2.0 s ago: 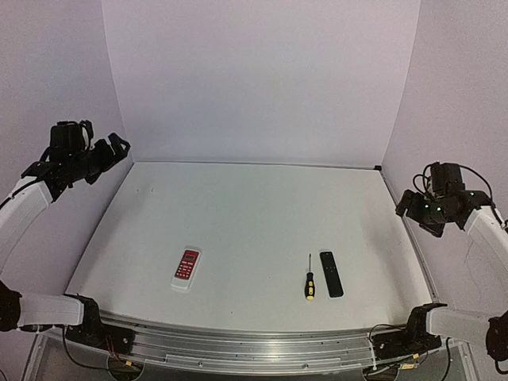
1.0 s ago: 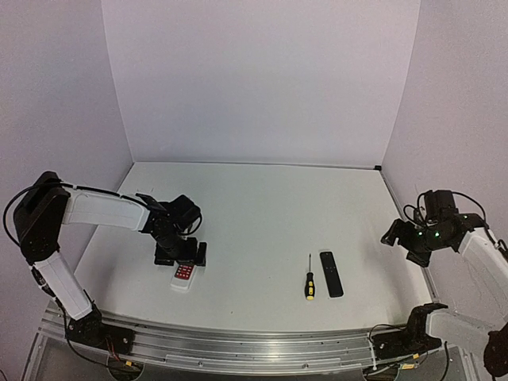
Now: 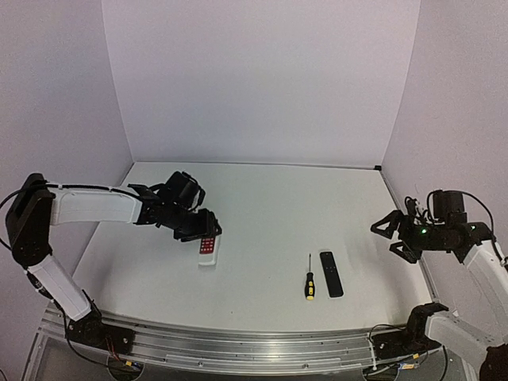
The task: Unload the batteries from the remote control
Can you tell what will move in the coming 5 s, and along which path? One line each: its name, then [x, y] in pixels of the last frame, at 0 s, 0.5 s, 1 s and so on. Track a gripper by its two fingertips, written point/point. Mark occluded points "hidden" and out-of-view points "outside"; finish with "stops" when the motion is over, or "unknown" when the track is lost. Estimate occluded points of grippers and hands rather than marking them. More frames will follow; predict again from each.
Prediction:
white remote control with red keypad: [210, 245] [228, 206] [243, 179] [243, 184] [266, 214] [265, 229] [261, 234] [246, 224] [235, 217] [233, 219] [228, 219]
robot's left gripper: [204, 235]/[220, 232] [233, 171]/[237, 167] [245, 164]/[244, 163] [242, 168]/[240, 168] [227, 200]/[240, 188] [246, 228]/[257, 217] [257, 230]/[259, 228] [226, 225]/[227, 223] [223, 216]/[223, 215] [222, 220]/[222, 219] [217, 220]/[216, 219]
robot's right gripper: [372, 227]/[389, 246] [281, 229]/[291, 232] [240, 204]/[246, 202] [233, 208]/[235, 205] [264, 238]/[273, 228] [271, 247]/[279, 232] [274, 252]/[283, 231] [269, 234]/[291, 228] [251, 222]/[265, 226] [250, 219]/[258, 222] [250, 217]/[255, 219]

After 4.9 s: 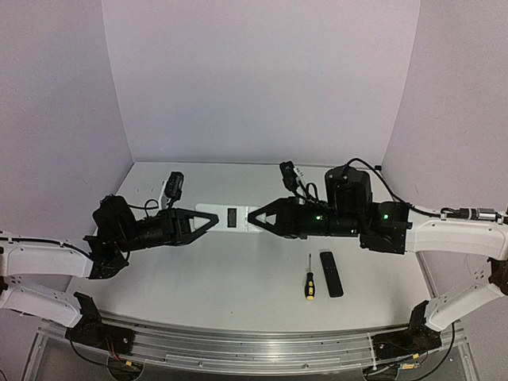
white remote control with red keypad: [228, 218] [226, 222] [230, 226] [229, 242] [231, 248] stops
white battery cover: [256, 220] [259, 224] [265, 223] [305, 221] [305, 233] [305, 235] [306, 235] [306, 235] hidden hidden hidden
black and yellow screwdriver: [310, 282] [310, 282] [310, 282] [310, 282] [310, 282] [310, 282] [310, 282] [310, 282] [310, 282] [311, 282] [295, 284]
small black battery: hidden hidden [253, 229] [248, 247] [249, 255] stops
robot's left gripper: [217, 219]/[217, 218] [216, 223]/[216, 223] [220, 226]/[222, 225] [217, 243]/[219, 241] [222, 248]/[225, 246] [217, 248]/[228, 241] [197, 243]/[223, 235] [180, 218]/[206, 208] [171, 230]/[195, 218] [174, 230]/[197, 218] [208, 237]/[220, 229]
robot's right gripper: [251, 216]/[255, 218] [256, 221]/[258, 222] [263, 219]/[264, 219] [312, 208]/[312, 208] [302, 230]/[303, 231] [306, 231]/[309, 234] [316, 223]/[329, 235] [303, 254]/[328, 258] [302, 282]/[320, 281] [309, 282]/[312, 281] [289, 288]/[291, 287]

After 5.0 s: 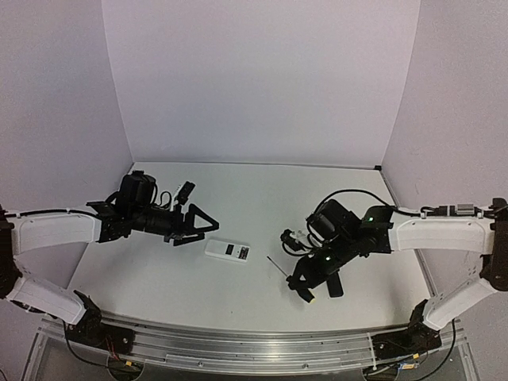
black and yellow screwdriver: [295, 284] [286, 293] [284, 290] [282, 277] [278, 256] [269, 239] [267, 233] [267, 236] [286, 245] [298, 248] [301, 245]
robot's left gripper: [204, 235]/[218, 226] [242, 260]/[244, 256] [249, 267]/[250, 264] [250, 262]/[251, 262] [233, 242]/[233, 241] [223, 232]/[223, 232] [222, 230]/[222, 229] [222, 234]/[221, 233] [201, 231]/[222, 221] [197, 258]/[220, 245] [206, 261]/[228, 248]
robot's right gripper: [291, 286]/[293, 285] [282, 295]/[283, 294] [279, 291]/[280, 289] [275, 291]/[284, 278] [270, 254]/[285, 251] [265, 236]/[275, 240] [264, 230]/[267, 234] [264, 233]/[265, 234] [283, 247]/[285, 247] [291, 247]/[294, 247] [294, 245]/[297, 245]

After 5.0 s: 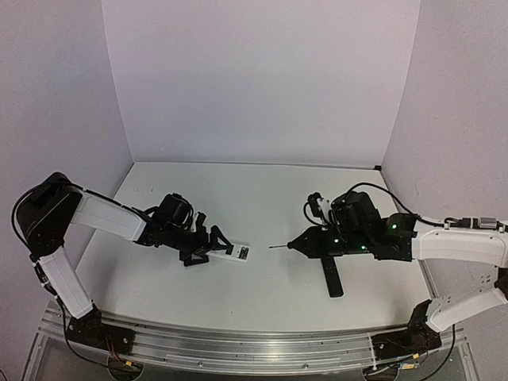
white remote control with red keypad: [228, 250] [233, 250] [237, 250] stops
black and yellow screwdriver: [302, 244] [304, 242] [295, 248] [286, 248] [275, 245] [272, 247] [269, 248] [269, 249] [268, 249] stops
small black battery: [245, 254] [240, 262] stops
robot's left gripper: [208, 259]/[230, 246] [221, 248]/[242, 237] [228, 249]/[247, 239] [227, 251]/[247, 241] [217, 246]/[238, 240] [223, 248]/[239, 244] [225, 250]/[238, 248] [225, 250]/[238, 249] [225, 250]/[238, 249] [227, 252]/[239, 250] [229, 252]/[238, 251]
robot's right gripper: [294, 244]/[297, 244] [297, 242]/[300, 242] [289, 249]/[292, 249] [282, 252]/[285, 252] [269, 245]/[272, 245] [266, 247]/[269, 247] [264, 251]/[267, 250] [264, 252]/[267, 251] [263, 252]/[265, 251] [262, 253]/[264, 251] [259, 256]/[261, 254]

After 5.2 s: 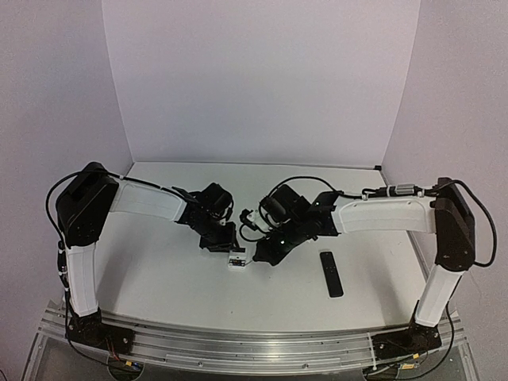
black and yellow screwdriver: [264, 253] [265, 266] [264, 270] [259, 270] [251, 267] [237, 262] [252, 261] [276, 263] [287, 261] [304, 258] [310, 256]
small black battery: [237, 264] [235, 263] [235, 263] [233, 261] [227, 260] [219, 260] [220, 261] [220, 261] hidden hidden [219, 262]
robot's left gripper: [229, 252]/[237, 251] [229, 252]/[236, 251] [229, 253]/[235, 251] [229, 253]/[233, 252] [229, 252]/[232, 251] [229, 252]/[232, 251] [229, 251]/[234, 250] [228, 263]/[245, 258] [234, 273]/[253, 269] [242, 268]/[261, 266] [222, 247]/[241, 245]
robot's right gripper: [259, 257]/[261, 255] [261, 266]/[264, 263] [261, 269]/[263, 267] [255, 269]/[257, 266] [250, 268]/[252, 265] [231, 259]/[234, 256] [250, 259]/[252, 256] [272, 264]/[275, 262] [281, 262]/[285, 259] [302, 256]/[305, 254] [305, 257]/[309, 255]

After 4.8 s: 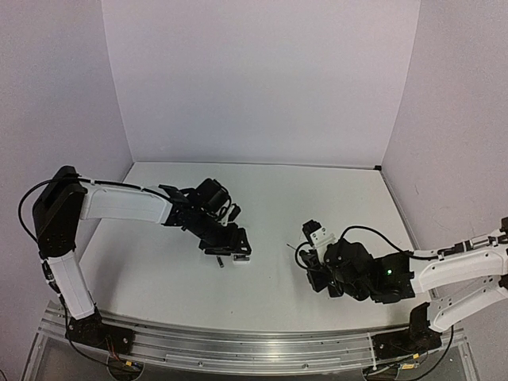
black and yellow screwdriver: [308, 257] [312, 254] [316, 253] [317, 255] [312, 256] [301, 253] [293, 251] [287, 249] stops
robot's left gripper: [230, 253]/[249, 252] [225, 255]/[243, 253] [242, 262]/[259, 261] [254, 256]/[270, 254] [223, 227]/[242, 222] [215, 241]/[231, 239] [220, 237]/[233, 236] [224, 239]/[235, 238] stops
robot's right gripper: [304, 257]/[307, 255] [309, 253]/[312, 251] [312, 253]/[315, 251] [314, 254]/[317, 252] [307, 257]/[311, 255] [295, 252]/[299, 250] [289, 252]/[292, 250] [281, 248]/[284, 247] stops

